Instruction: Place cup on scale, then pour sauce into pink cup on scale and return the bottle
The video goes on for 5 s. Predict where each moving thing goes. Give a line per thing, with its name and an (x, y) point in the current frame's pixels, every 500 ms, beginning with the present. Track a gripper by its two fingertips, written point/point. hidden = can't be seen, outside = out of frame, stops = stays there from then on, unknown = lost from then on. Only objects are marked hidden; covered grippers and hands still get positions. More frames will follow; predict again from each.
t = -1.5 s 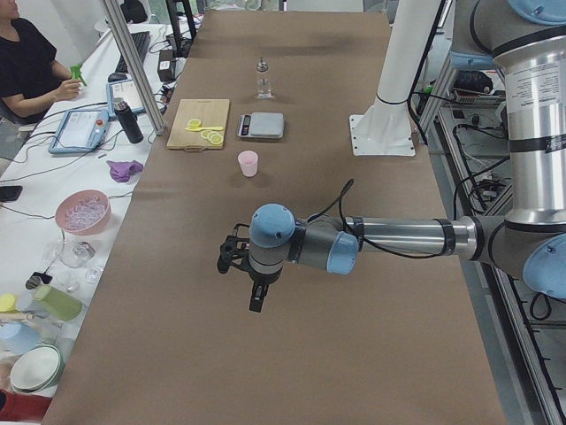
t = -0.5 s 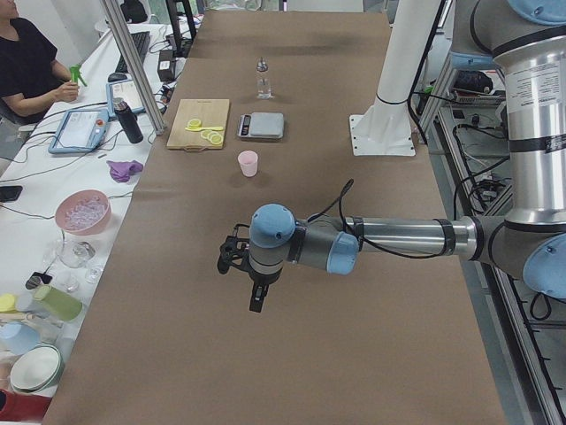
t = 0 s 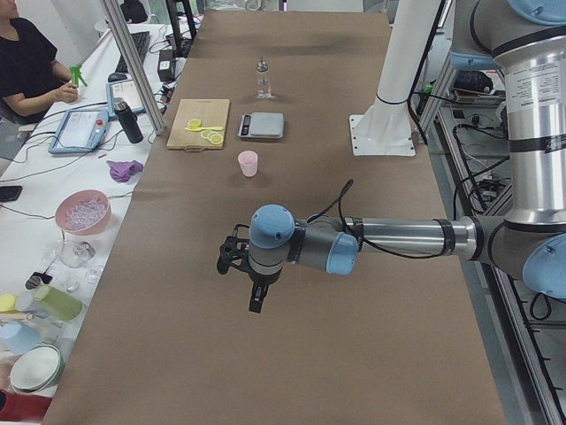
pink cup: (249, 164) (249, 164) (249, 164) hidden hidden (249, 164) (249, 164) (249, 164) (249, 164) (248, 161) (248, 148)
robot's left gripper: (256, 305)/(265, 274) (251, 308)/(260, 277) (246, 307)/(256, 277) (232, 294)/(243, 265) (216, 239)/(220, 212) (237, 182)/(234, 160) (257, 171)/(252, 153) (253, 171)/(249, 155) (251, 173)/(248, 159) (252, 170)/(251, 166) (248, 154)/(248, 153)

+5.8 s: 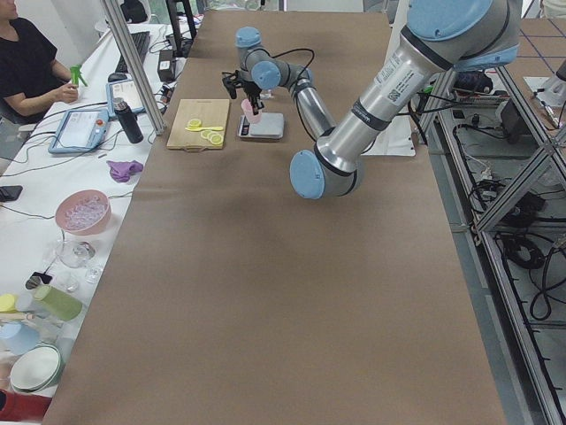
pink cup: (251, 111) (257, 109) (262, 108) (263, 113) stops
robot's left gripper: (259, 112)/(259, 111) (266, 109)/(266, 109) (265, 115)/(265, 114) (267, 117)/(267, 117) (266, 114)/(263, 108) (259, 112)/(251, 97) (256, 114)/(249, 99) (255, 119)/(247, 103) stops
robot's right gripper: (264, 7)/(264, 3) (262, 12)/(257, 7) (260, 15)/(256, 9) (266, 25)/(261, 18) (266, 27)/(260, 21) (273, 39)/(267, 32) (286, 62)/(280, 53) (289, 81)/(284, 72) (287, 82)/(282, 71) (281, 78)/(276, 67) (273, 84)/(268, 73)

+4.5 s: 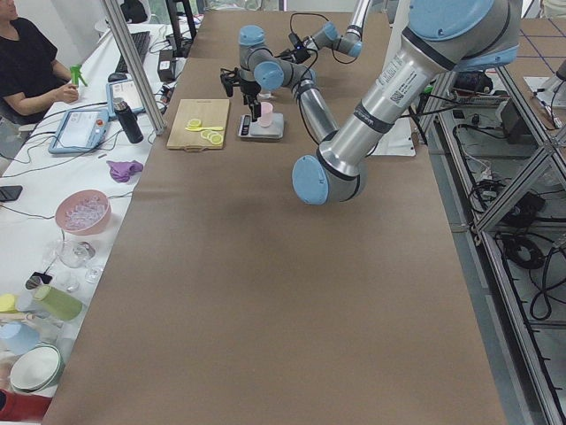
clear glass sauce bottle: (264, 80) (264, 80) (264, 80) (264, 80) (264, 80) hidden hidden hidden hidden (247, 57) (250, 62)
robot's left gripper: (254, 121)/(247, 106) (254, 121)/(247, 106) (254, 121)/(247, 106) (254, 122)/(247, 106) (254, 122)/(247, 106) (253, 122)/(247, 106) (253, 122)/(247, 106) (250, 121)/(244, 105) (236, 139)/(235, 121) (226, 176)/(230, 157) (228, 194)/(231, 175)
robot's right gripper: (281, 78)/(275, 67) (273, 84)/(267, 73) (271, 83)/(265, 72) (268, 84)/(262, 73) (266, 85)/(260, 75) (265, 84)/(260, 77) (256, 76)/(252, 69) (247, 64)/(242, 56) (245, 63)/(240, 53) (248, 69)/(242, 57) (255, 77)/(249, 64)

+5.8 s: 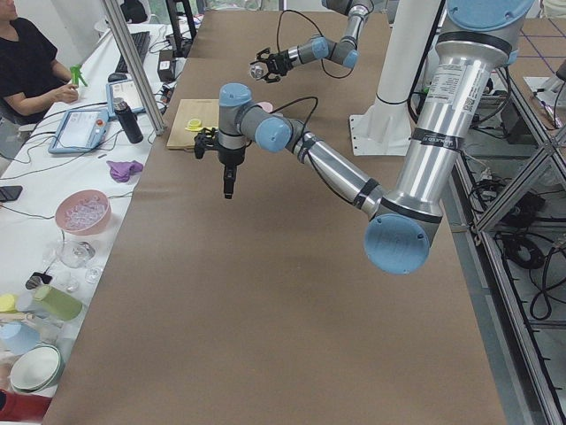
robot's left gripper: (228, 198)/(231, 179) (228, 201)/(230, 182) (228, 204)/(230, 185) (226, 206)/(228, 187) (224, 209)/(228, 190) (224, 210)/(227, 192) (224, 210)/(227, 191) (223, 209)/(227, 190) (222, 209)/(226, 190) stops
robot's right gripper: (256, 79)/(251, 66) (258, 80)/(253, 68) (259, 81)/(254, 69) (257, 79)/(252, 68) (256, 78)/(251, 68) (255, 78)/(251, 68) (257, 82)/(252, 70) (257, 85)/(252, 71) (253, 80)/(249, 66) (251, 72)/(248, 59) (249, 68)/(248, 57)

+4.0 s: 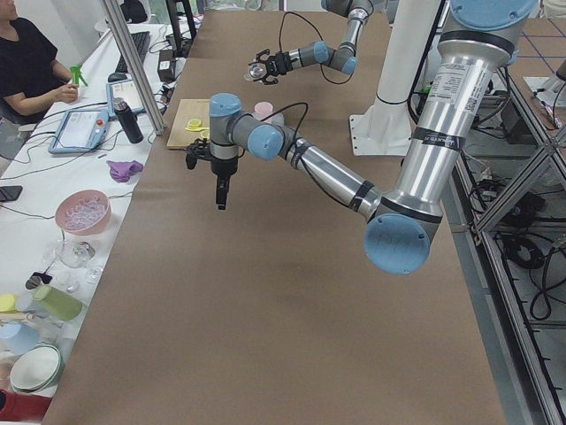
clear glass sauce bottle: (256, 71) (254, 67) (251, 64) (249, 60) (250, 62) (251, 63) (253, 68) (253, 70) stops
robot's right gripper: (254, 80)/(249, 66) (251, 72)/(248, 59) (249, 68)/(248, 57) (247, 65)/(248, 56) (247, 63)/(249, 56) (249, 68)/(251, 60) (251, 72)/(253, 65) (252, 75)/(254, 68) (252, 76)/(254, 68) (255, 74)/(257, 63) (268, 62)/(269, 52)

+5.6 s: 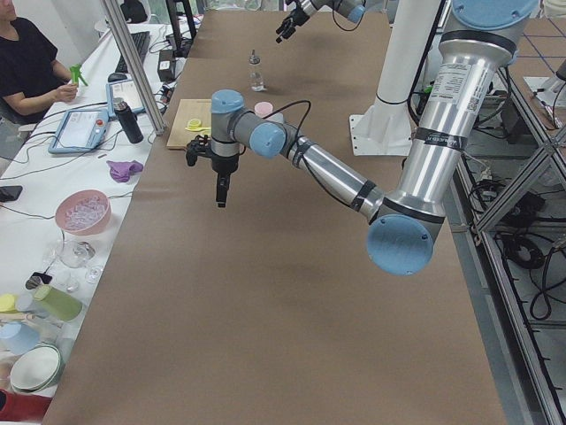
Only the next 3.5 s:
robot's left gripper: (222, 206)/(225, 187) (222, 206)/(225, 187) (222, 205)/(226, 186) (221, 209)/(225, 189) (231, 239)/(233, 214) (232, 287)/(236, 256) (240, 306)/(243, 274) (243, 309)/(246, 277)
robot's right gripper: (277, 42)/(277, 34) (271, 19)/(270, 12) (260, 9)/(258, 3) (265, 5)/outside (276, 6)/outside (286, 9)/(284, 2) stops

